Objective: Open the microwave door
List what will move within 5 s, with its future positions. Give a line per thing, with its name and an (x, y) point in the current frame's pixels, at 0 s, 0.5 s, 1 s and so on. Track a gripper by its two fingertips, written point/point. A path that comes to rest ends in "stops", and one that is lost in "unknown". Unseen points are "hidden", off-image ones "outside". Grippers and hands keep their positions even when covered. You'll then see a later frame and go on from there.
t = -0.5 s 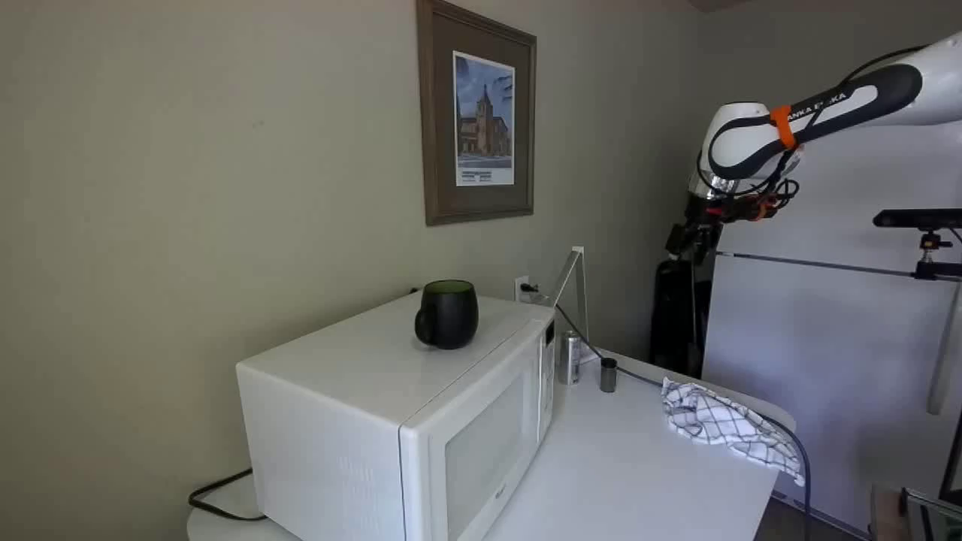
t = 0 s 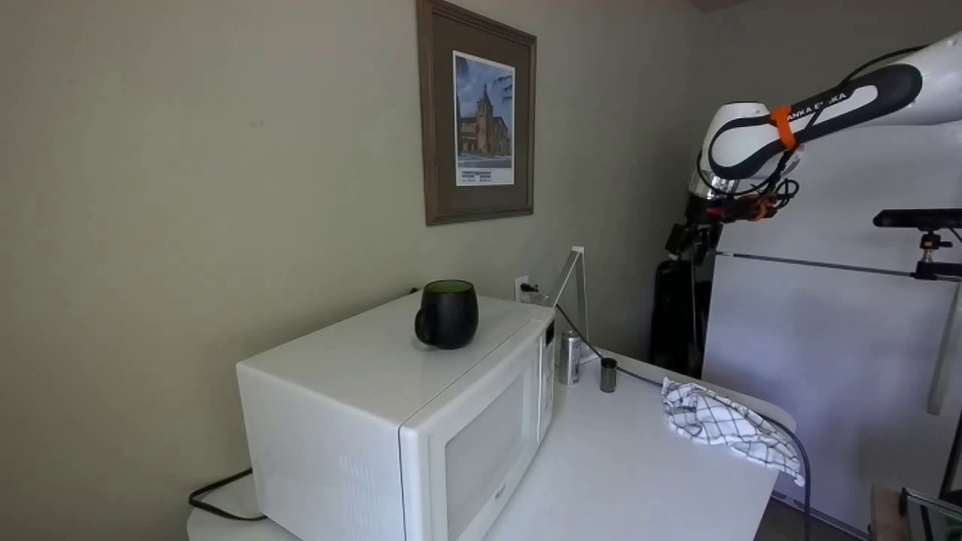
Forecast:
gripper: (696, 265)/(673, 270) (680, 277)/(659, 278) (654, 346)/(635, 336) (620, 395)/(615, 390) (613, 439)/(613, 438) (610, 432)/(609, 432) (594, 431)/(594, 431) (568, 419)/(568, 419) (554, 420)/(554, 420) stops

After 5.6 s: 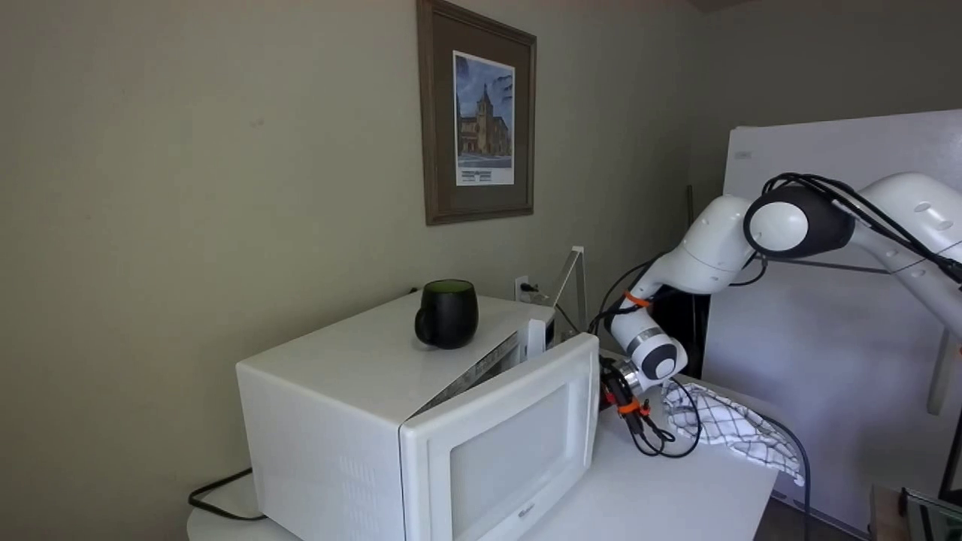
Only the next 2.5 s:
white microwave door: (507, 452) (553, 482) (591, 517) (531, 533) (504, 533) (514, 533)
gripper: (547, 424)/(547, 423) (560, 432)/(559, 432) (596, 420)/(596, 419) (614, 375)/(608, 373) (622, 325)/(613, 331) (625, 317)/(620, 325)

